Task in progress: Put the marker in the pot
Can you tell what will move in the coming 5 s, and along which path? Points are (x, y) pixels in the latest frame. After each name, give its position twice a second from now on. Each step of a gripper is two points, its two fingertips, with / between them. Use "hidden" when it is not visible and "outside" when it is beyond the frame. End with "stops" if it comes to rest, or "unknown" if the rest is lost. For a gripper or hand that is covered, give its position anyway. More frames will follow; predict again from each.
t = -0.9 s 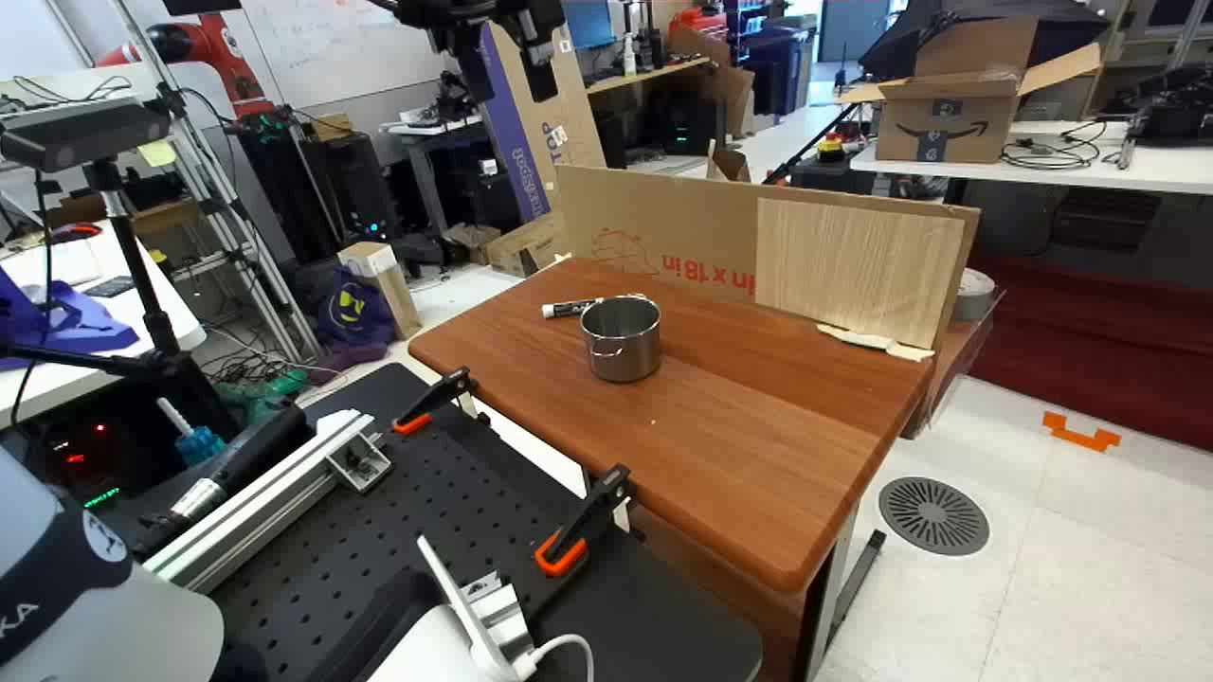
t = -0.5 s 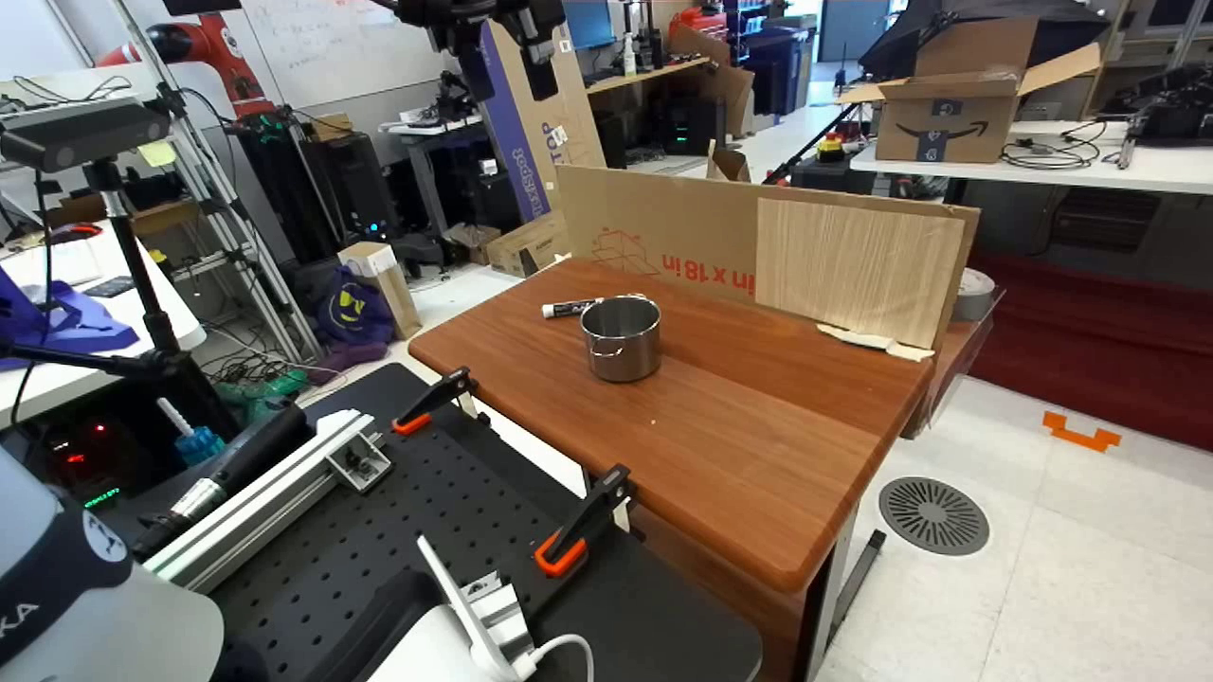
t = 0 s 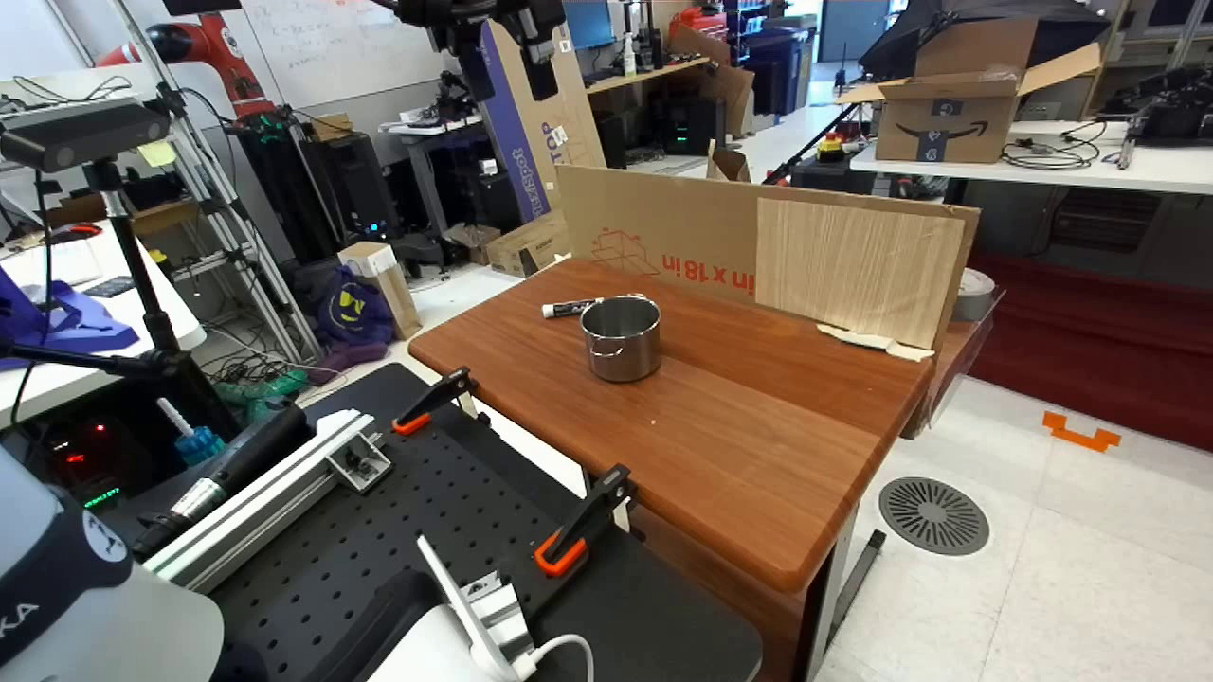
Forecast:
black and white marker: (582, 305) (582, 305) (582, 305) (582, 305) (582, 305) (582, 305) (582, 305) (582, 305) (582, 304) (585, 295) (590, 255)
gripper: (547, 96)/(489, 99) (543, 102)/(487, 104) (503, 156)/(471, 140) (524, 192)/(512, 161) (552, 222)/(551, 189) (583, 262)/(586, 230) (595, 288)/(599, 259) (601, 309)/(605, 281) (606, 308)/(608, 291) (606, 303)/(607, 298) (612, 256)/(613, 251)

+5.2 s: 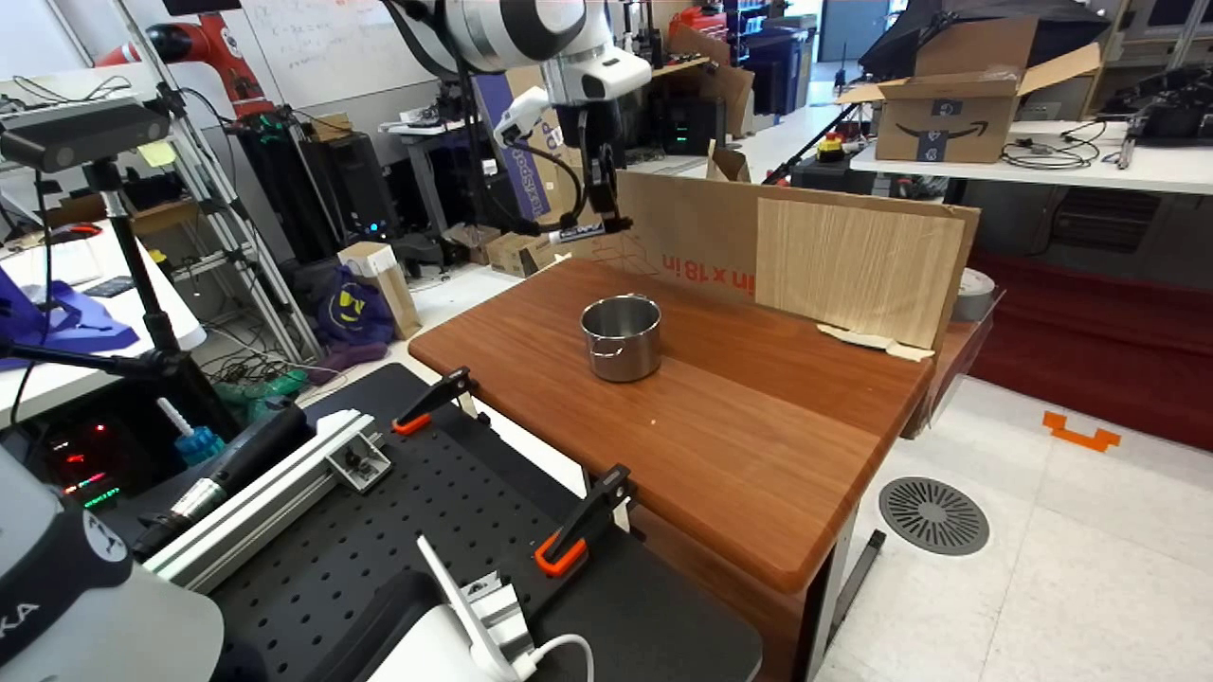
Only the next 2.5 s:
black and white marker: (591, 231) (607, 236) (648, 258) (653, 282) (641, 306) (633, 323)
gripper: (615, 231)/(615, 225) (634, 232)/(634, 226) (676, 247)/(676, 242) (678, 270)/(678, 264) (665, 293)/(665, 289) (663, 295)/(664, 282)

